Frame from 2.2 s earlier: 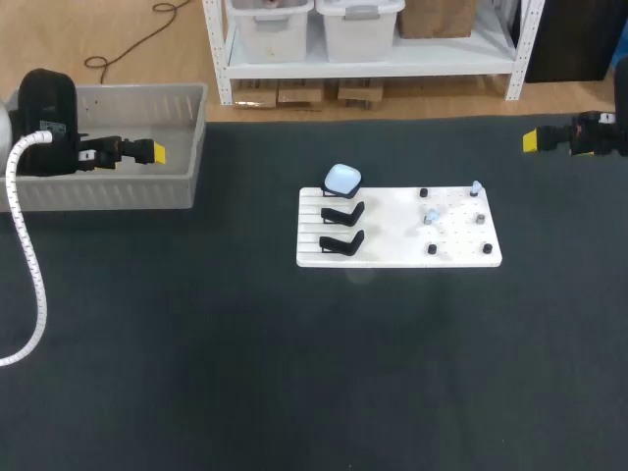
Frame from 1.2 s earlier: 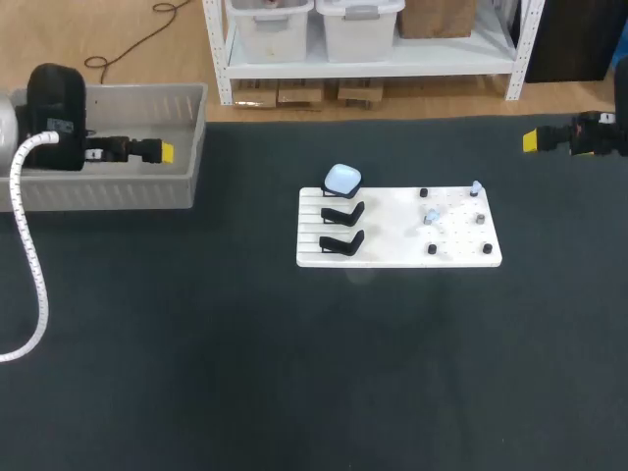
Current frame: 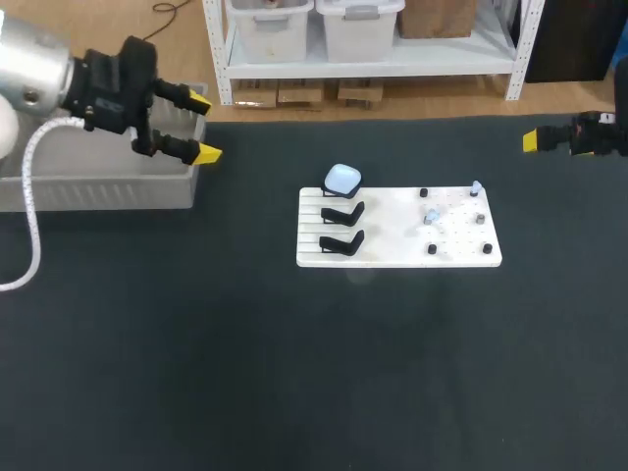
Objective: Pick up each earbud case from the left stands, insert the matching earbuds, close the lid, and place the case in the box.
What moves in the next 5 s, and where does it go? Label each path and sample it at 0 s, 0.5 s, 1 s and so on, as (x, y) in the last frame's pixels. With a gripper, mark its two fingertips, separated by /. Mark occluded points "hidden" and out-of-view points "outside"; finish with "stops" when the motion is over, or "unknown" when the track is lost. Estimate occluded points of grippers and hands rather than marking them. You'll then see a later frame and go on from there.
light blue earbud case: (342, 179) (342, 179) (342, 179) (342, 179) (342, 179) (342, 179) (342, 179) (342, 179) (343, 178) (343, 175) (340, 161)
robot's left gripper: (209, 110)/(216, 153) (247, 129)/(245, 169) (278, 151)/(273, 189) (299, 158)/(298, 194) (316, 160)/(316, 192) (325, 172)/(324, 196) (332, 174)/(333, 193) (335, 172)/(336, 189) (338, 173)/(338, 188) (340, 175)/(340, 186) (338, 167)/(338, 178)

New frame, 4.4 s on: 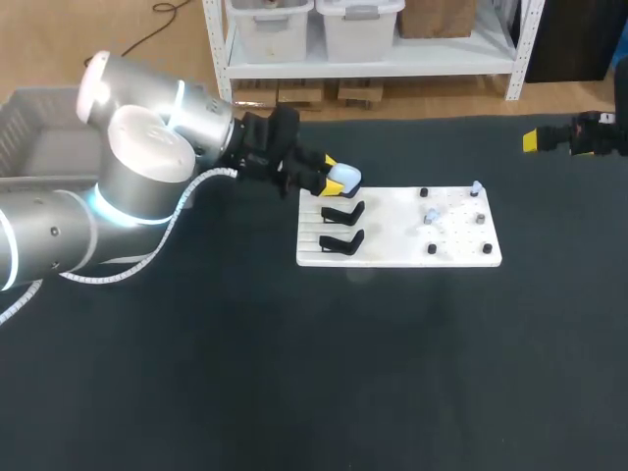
light blue earbud case: (343, 178) (340, 163) (335, 149) (325, 139) (318, 139) (316, 140) (322, 143) (324, 150) stops
robot's left gripper: (340, 173)/(340, 188) (339, 172)/(339, 182) (334, 143)/(334, 154) (322, 134)/(323, 146) (316, 139)/(317, 150) (314, 138)/(315, 150) (320, 141)/(321, 153) (324, 147)/(324, 158) (326, 153)/(326, 164) stops
robot's right gripper: (527, 146)/(571, 149) (527, 146)/(571, 149) (527, 146)/(571, 149) (527, 146)/(571, 149) (527, 146)/(571, 149) (527, 146)/(571, 149) (514, 153)/(557, 153) (476, 165)/(519, 159) (439, 179)/(484, 168) (409, 190)/(454, 175) (362, 178)/(408, 164)

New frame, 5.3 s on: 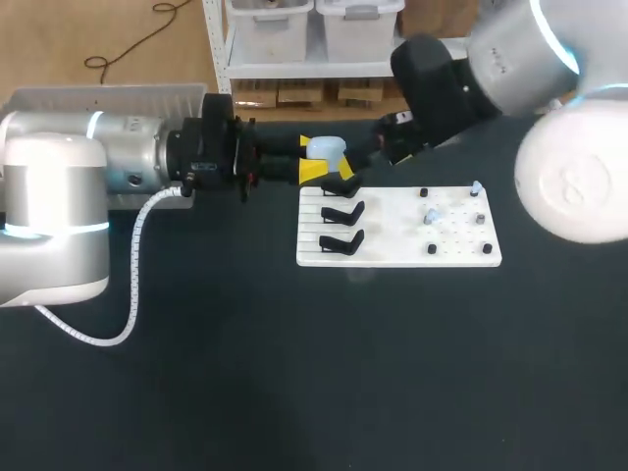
robot's right gripper: (344, 173)/(389, 160) (333, 168)/(377, 155) (330, 164)/(375, 152) (333, 156)/(379, 146) (347, 128)/(392, 109) (426, 147)/(479, 121) (462, 182)/(517, 154) (459, 189)/(511, 168) (469, 190)/(496, 177) (470, 194)/(490, 183) (469, 193)/(488, 182)

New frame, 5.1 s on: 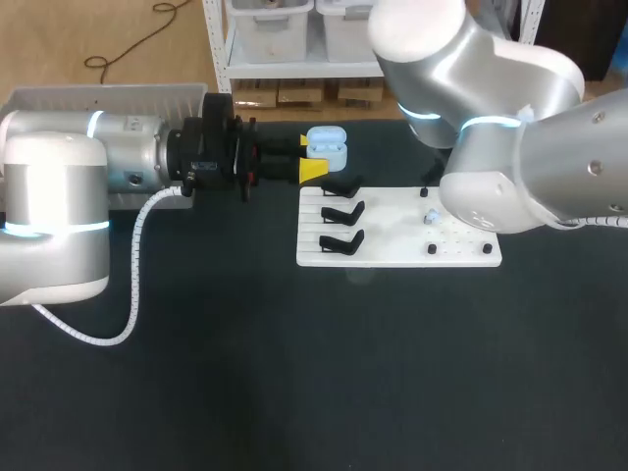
light blue earbud: hidden hidden hidden hidden hidden hidden hidden (453, 164) (409, 161) (406, 152) (396, 147)
robot's right gripper: (470, 193)/(488, 182) (471, 191)/(487, 181) (472, 193)/(487, 184) (474, 193)/(486, 185) (476, 192)/(485, 187) (475, 189)/(484, 183) (471, 175)/(482, 170) (450, 170)/(463, 166) (406, 166)/(419, 163) (408, 159)/(422, 158) (387, 149)/(400, 152)

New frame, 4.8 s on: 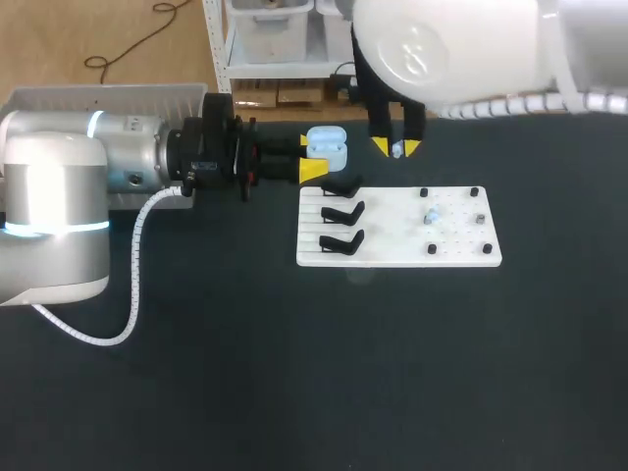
light blue earbud case: (327, 150) (333, 163) (339, 165) (344, 168) (348, 171) stops
light blue earbud: (397, 149) (394, 143) (392, 155) (375, 158) (358, 162) (354, 162) (353, 163) (354, 164) (355, 167) stops
robot's left gripper: (326, 152)/(326, 163) (332, 165)/(332, 177) (339, 166)/(339, 178) (344, 170)/(344, 182) stops
robot's right gripper: (394, 152)/(407, 153) (390, 144)/(402, 149) (390, 157)/(401, 161) (366, 160)/(377, 163) (359, 161)/(370, 163) (354, 160)/(365, 162) (352, 162)/(363, 164) (352, 162)/(362, 164) (353, 164)/(364, 166) (331, 147)/(365, 153) (396, 138)/(430, 144)

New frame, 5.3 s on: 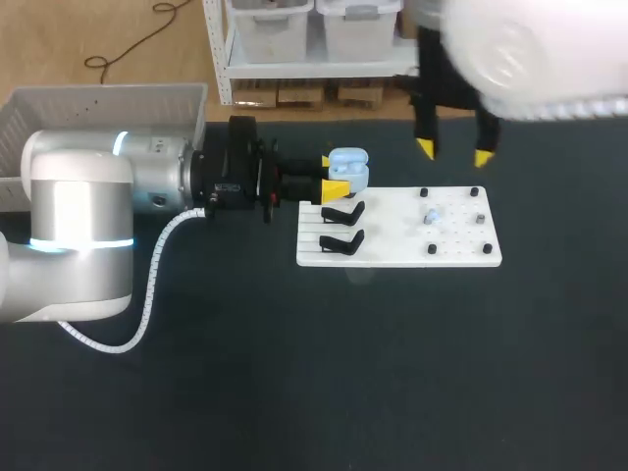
light blue earbud: (432, 216) (432, 216) (432, 216) (432, 216) (432, 216) (432, 216) (432, 216) (432, 216) (432, 216) (435, 202) (437, 193)
robot's right gripper: (440, 156)/(479, 164) (455, 181)/(493, 196) (438, 205)/(467, 217) (431, 212)/(460, 223) (430, 214)/(455, 223) (426, 215)/(446, 222) (428, 216)/(442, 221) (428, 215)/(441, 220) (428, 216)/(438, 219) (426, 205)/(435, 209) (439, 179)/(450, 183)

